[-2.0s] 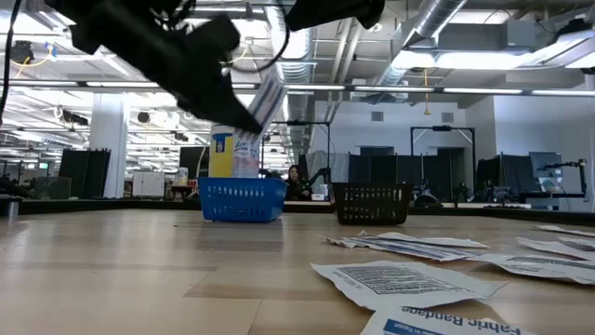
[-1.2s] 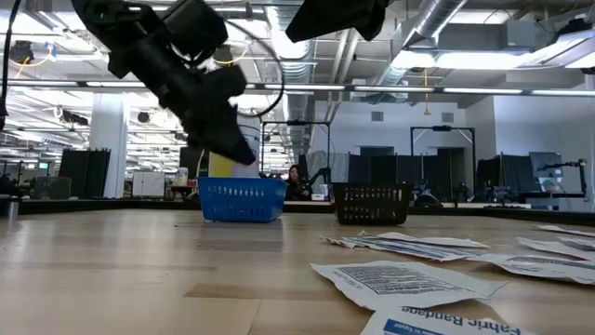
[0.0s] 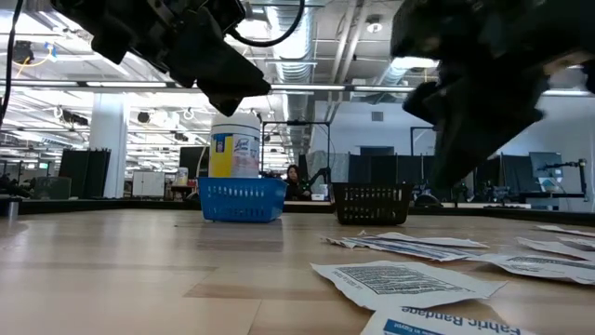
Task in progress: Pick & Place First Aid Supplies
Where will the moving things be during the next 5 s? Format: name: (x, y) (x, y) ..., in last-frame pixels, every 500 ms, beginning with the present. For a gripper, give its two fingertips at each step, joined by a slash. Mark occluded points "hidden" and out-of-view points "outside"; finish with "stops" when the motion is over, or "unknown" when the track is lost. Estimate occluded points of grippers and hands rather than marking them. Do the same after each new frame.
white bandage packet: (430, 240) (430, 240) (426, 241) (407, 233) (346, 186) (306, 131) (299, 134) (299, 136) (294, 143) (282, 152) (270, 147)
small white packet: (379, 235) (379, 235) (377, 235) (374, 228) (317, 178) (285, 120) (282, 123) (284, 125) (282, 126) (269, 129) (259, 119)
robot's left gripper: (267, 89)/(260, 79) (267, 94)/(261, 84) (260, 106)/(253, 96) (260, 105)/(253, 96) (253, 115)/(247, 105) (266, 137)/(268, 129) (273, 138)/(275, 128) (281, 132)/(285, 123) (282, 130)/(282, 130) (266, 135)/(266, 135) (264, 129)/(264, 129)
robot's right gripper: (444, 188)/(443, 188) (443, 188)/(437, 189) (465, 258)/(443, 248) (457, 261)/(451, 258) (374, 198)/(373, 197) (326, 147)/(327, 146) (316, 147)/(317, 146) (314, 147)/(315, 146) (313, 148)/(316, 144) (286, 133)/(291, 131) (266, 126)/(271, 128)

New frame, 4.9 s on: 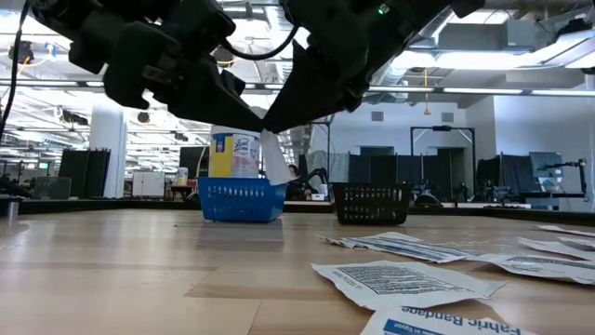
white bandage packet: (271, 147) (266, 147) (272, 135) (286, 114) (285, 119) (312, 141) (323, 152) (313, 147) (309, 143) (303, 137) (292, 128)
small white packet: (260, 120) (252, 116) (256, 104) (268, 85) (271, 95) (268, 84) (268, 77) (270, 78) (266, 88) (261, 96) (257, 97)
robot's left gripper: (263, 128)/(263, 128) (246, 135)/(246, 135) (252, 124)/(252, 124) (264, 104)/(264, 104) (270, 112)/(270, 112) (270, 113)/(270, 113) (272, 92)/(272, 92) (273, 93)/(273, 92) (273, 93)/(272, 93) (265, 113)/(264, 113) (268, 121)/(264, 115)
robot's right gripper: (266, 126)/(271, 128) (277, 135)/(281, 137) (259, 120)/(264, 125) (266, 131)/(266, 132) (283, 149)/(283, 149) (290, 154)/(290, 154) (316, 173)/(316, 173) (314, 171)/(314, 171) (313, 171)/(313, 171) (298, 161)/(298, 161) (281, 146)/(281, 146)

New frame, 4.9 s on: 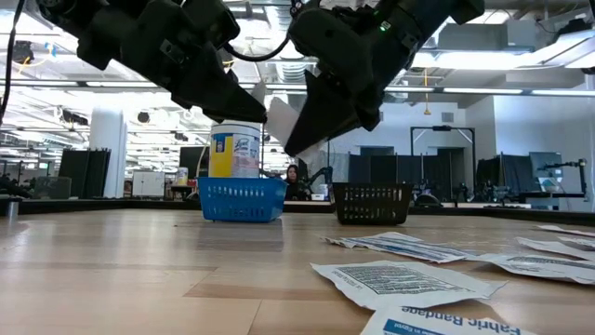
white bandage packet: (293, 128) (289, 125) (285, 121) (284, 119) (260, 153) hidden hidden hidden hidden hidden hidden
small white packet: (257, 97) (260, 97) (263, 97) (265, 98) (255, 137) hidden hidden hidden hidden hidden hidden
robot's left gripper: (267, 119)/(263, 114) (269, 118)/(263, 112) (268, 111)/(268, 110) (268, 111)/(268, 111) (256, 148)/(256, 149) (245, 178)/(245, 178) (244, 179)/(247, 177) (250, 128)/(252, 123) (242, 177)/(245, 176) (246, 156)/(251, 153) (237, 185)/(243, 185)
robot's right gripper: (289, 153)/(289, 153) (277, 142)/(277, 142) (272, 137)/(272, 137) (281, 145)/(286, 147) (290, 155)/(301, 157) stops

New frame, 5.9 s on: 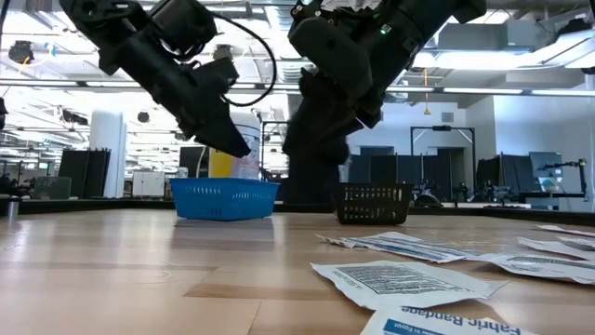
blue-striped bandage packet: (407, 248) (407, 248) (407, 248) (406, 248) (399, 245) (366, 227) (320, 190) (291, 142) (286, 134) (267, 142) (240, 140)
white bandage packet: (368, 241) (368, 241) (368, 241) (367, 241) (358, 240) (348, 239) (344, 237) (338, 235) stops
robot's left gripper: (244, 157)/(249, 155) (252, 128)/(247, 118) (247, 118)/(239, 106) (247, 119)/(240, 107) (247, 119)/(240, 107) (247, 119)/(241, 107) (255, 148)/(248, 135) (279, 138)/(274, 124) (282, 132)/(281, 130) (275, 149)/(275, 149) (229, 151)/(229, 151)
robot's right gripper: (287, 152)/(296, 154) (314, 165)/(317, 172) (368, 189)/(368, 191) (382, 232)/(388, 233) (372, 279)/(374, 270) (356, 236)/(356, 235) (296, 138)/(297, 138) (285, 113)/(285, 113) (281, 114)/(285, 114) (288, 127)/(297, 126) (284, 165)/(291, 168)

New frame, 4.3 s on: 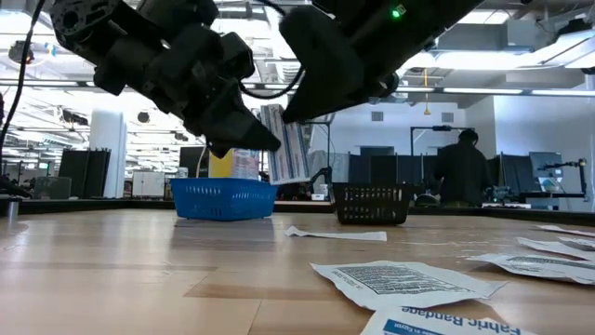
blue-striped bandage packet: (284, 144) (240, 140) hidden hidden hidden hidden hidden hidden hidden hidden hidden
white bandage packet: (337, 234) (337, 234) (337, 234) (335, 233) (330, 228) (325, 223) (316, 205) (306, 177) (296, 149) (295, 149) (289, 150)
robot's left gripper: (279, 148)/(279, 148) (236, 143)/(236, 143) (224, 176)/(226, 176) (230, 151)/(233, 150) (234, 126)/(236, 123) (235, 121)/(236, 117) (243, 123)/(240, 113) (265, 164)/(265, 155) (272, 151)/(272, 142) (273, 151)/(274, 142) (275, 148)/(275, 146)
robot's right gripper: (285, 119)/(293, 119) (281, 155)/(289, 155) (313, 207)/(320, 209) (312, 229)/(319, 227) (322, 234)/(329, 232) (328, 239)/(329, 239) (290, 172)/(290, 172) (293, 160)/(293, 159) (280, 151)/(280, 151) (285, 154)/(285, 154) (279, 150)/(279, 150)

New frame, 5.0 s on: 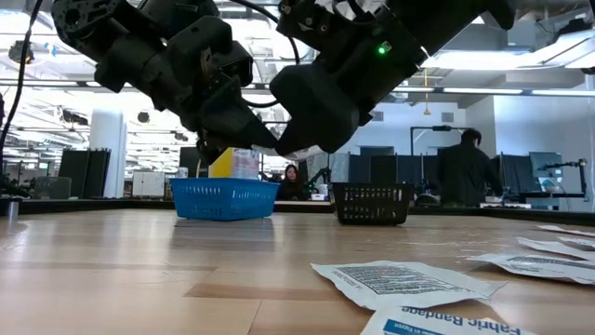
white bandage packet: (289, 150) (287, 165) (284, 169) (281, 170) (278, 171) (278, 172) (279, 154) (281, 131) (275, 141) (266, 159) (257, 177)
robot's left gripper: (275, 148)/(275, 146) (271, 154)/(271, 154) (262, 150)/(262, 150) (263, 148)/(263, 148) (262, 147)/(262, 147) (262, 148)/(262, 148) (262, 148)/(262, 148) (269, 141)/(269, 142) (237, 91)/(237, 91) (237, 144)/(238, 143) (218, 153)/(223, 153)
robot's right gripper: (279, 150)/(279, 150) (289, 165)/(296, 159) (263, 168)/(276, 163) (259, 168)/(269, 166) (265, 165)/(266, 165) (266, 167)/(268, 166) (267, 170)/(268, 169) (277, 181)/(283, 179) (299, 195)/(305, 193) stops

